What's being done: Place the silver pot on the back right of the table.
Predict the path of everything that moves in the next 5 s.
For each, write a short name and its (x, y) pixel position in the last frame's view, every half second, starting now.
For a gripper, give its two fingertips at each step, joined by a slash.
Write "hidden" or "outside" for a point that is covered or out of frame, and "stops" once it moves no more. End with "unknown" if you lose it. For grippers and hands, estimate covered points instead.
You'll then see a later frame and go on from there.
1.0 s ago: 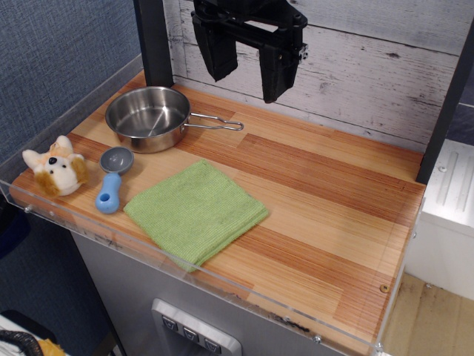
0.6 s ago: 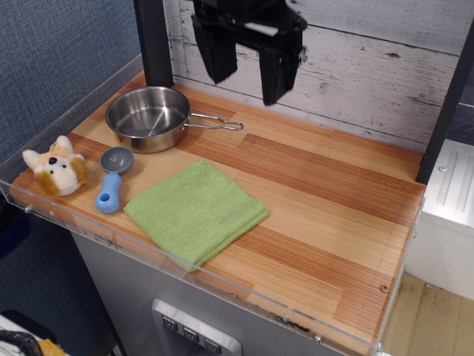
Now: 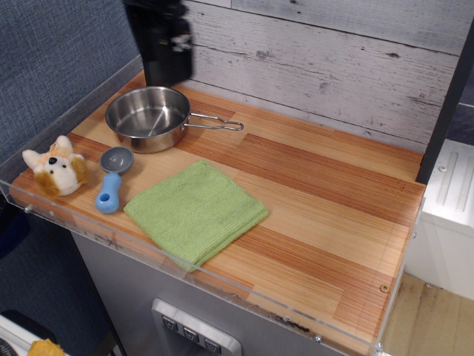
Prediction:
silver pot with wire handle: (153, 119) (153, 119) (153, 119) (153, 119) (153, 119) (169, 114) (170, 112) (181, 100) (192, 88) (279, 101) (348, 123)
black robot gripper: (158, 65)/(173, 82) (153, 76)/(163, 100) (147, 88)/(153, 118) (161, 108)/(171, 139) (169, 119)/(181, 151) (173, 132)/(177, 145) (172, 133)/(175, 142) (180, 121)/(184, 131) (188, 110)/(193, 119) (278, 123)/(281, 134) (347, 145)/(350, 157)

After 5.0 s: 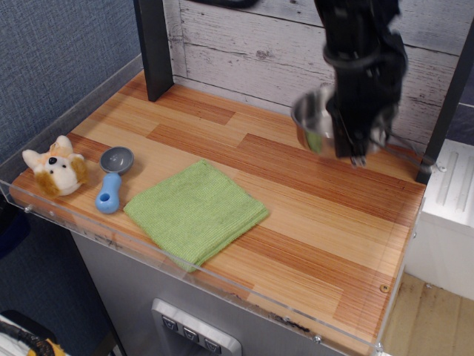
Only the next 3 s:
silver pot with wire handle: (348, 123) (356, 153) (358, 159) (351, 163) stops
black robot gripper: (347, 145)/(350, 157) (356, 176)/(359, 189) (356, 183)/(359, 196) (345, 182)/(348, 206) (339, 174)/(347, 214) (306, 130)/(324, 165) (263, 83)/(286, 120)

